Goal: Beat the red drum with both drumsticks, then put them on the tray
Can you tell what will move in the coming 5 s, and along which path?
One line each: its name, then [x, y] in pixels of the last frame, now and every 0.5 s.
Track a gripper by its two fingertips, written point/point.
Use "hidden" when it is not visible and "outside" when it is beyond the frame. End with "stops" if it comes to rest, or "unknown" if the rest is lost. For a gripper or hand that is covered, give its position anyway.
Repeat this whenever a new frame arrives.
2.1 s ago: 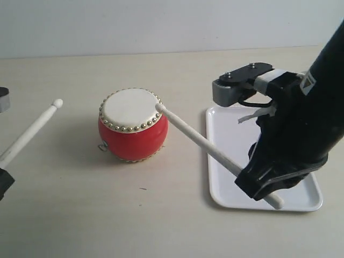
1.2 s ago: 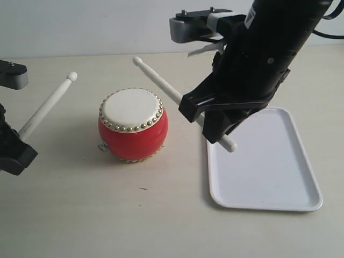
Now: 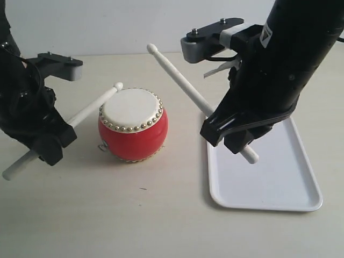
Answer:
white drumstick: [203, 104] [207, 95] [192, 110] [189, 151] [194, 120] [193, 69] [171, 112] [178, 148] [187, 124] [188, 68] [188, 70]
white drumstick: [62, 131] [65, 122] [60, 100] [47, 108] [59, 132] [70, 156] [52, 146] [48, 154] [58, 147] [70, 135] [71, 126]
robot's left gripper: [51, 157]/[58, 161] [53, 166]/[60, 170] [53, 136]/[60, 140] [36, 151]/[43, 156] [42, 151]/[49, 156] [60, 195]/[66, 200] [41, 188]/[47, 193] [40, 192]/[46, 197] [42, 188]/[49, 193] [67, 198]/[72, 202] [49, 139]/[56, 144]
robot's right gripper: [230, 147]/[238, 141] [239, 139]/[248, 132] [220, 155]/[229, 149] [211, 185]/[219, 179] [210, 154]/[218, 148] [221, 118]/[230, 112] [192, 168]/[201, 163] [198, 175]/[206, 169] [197, 167]/[205, 161] [208, 126]/[217, 121] [205, 170]/[213, 164]

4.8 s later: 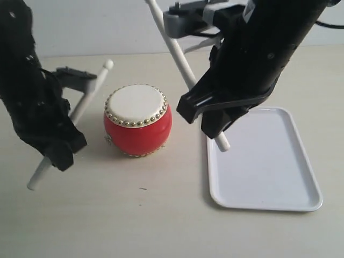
white drumstick: [187, 71] [191, 69] [196, 67] [239, 86] [270, 133] [280, 147] [280, 144] [278, 152] [279, 156] [285, 156] [288, 155]
white drumstick: [70, 125] [72, 127] [74, 129] [66, 108] [36, 93] [18, 88] [18, 88] [19, 88] [19, 88] [72, 116] [107, 136]
robot's left gripper: [63, 167]/[69, 171] [43, 130]/[49, 135] [67, 170]/[73, 174] [73, 186]/[79, 189] [39, 137]/[46, 142] [36, 142]/[43, 147] [37, 143]/[44, 149] [38, 144]/[45, 149] [38, 144]/[45, 149] [106, 155]/[112, 159] [142, 198]/[146, 201]
robot's right gripper: [207, 133]/[216, 127] [206, 199]/[214, 193] [214, 131]/[223, 125] [222, 126]/[231, 120] [276, 194]/[285, 193] [284, 169]/[293, 169] [285, 175]/[294, 175] [286, 184]/[295, 184] [283, 184]/[298, 183] [258, 93]/[272, 94] [176, 111]/[189, 108]

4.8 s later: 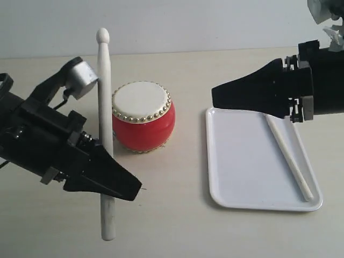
white drumstick: [106, 134] [109, 140] [113, 145] [116, 143] [118, 136] [119, 133] [119, 132] [119, 132] [119, 132] [132, 121] [197, 84]
robot's left gripper: [137, 191]/[141, 193] [143, 200]/[146, 204] [141, 204]/[143, 209] [143, 201]/[145, 206] [148, 194]/[151, 198] [149, 190]/[152, 195] [149, 189]/[152, 193] [150, 189]/[152, 193] [150, 189]/[152, 193] [146, 181]/[159, 202] [133, 163]/[136, 167]
robot's right gripper: [211, 97]/[221, 97] [126, 134]/[144, 125] [107, 121]/[127, 118] [108, 131]/[127, 126] [108, 130]/[127, 123] [105, 127]/[123, 122] [106, 126]/[113, 124] [102, 128]/[112, 125] [105, 127]/[110, 125] [112, 123]/[118, 121] [185, 74]/[191, 77]

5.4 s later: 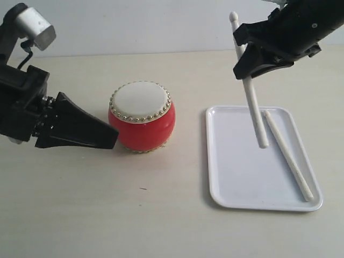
white drumstick: [248, 80] [269, 139] [267, 147] [265, 155] [264, 158] stops
robot's left gripper: [121, 143]/[121, 143] [112, 126]/[112, 127] [110, 130]/[110, 130] [110, 132]/[110, 132] [75, 117]/[75, 117] outside outside outside outside outside outside
robot's right gripper: [235, 76]/[243, 76] [254, 132]/[263, 131] [251, 148]/[259, 147] [258, 143]/[266, 141] [259, 107]/[267, 105] [323, 65]/[323, 65] outside stops

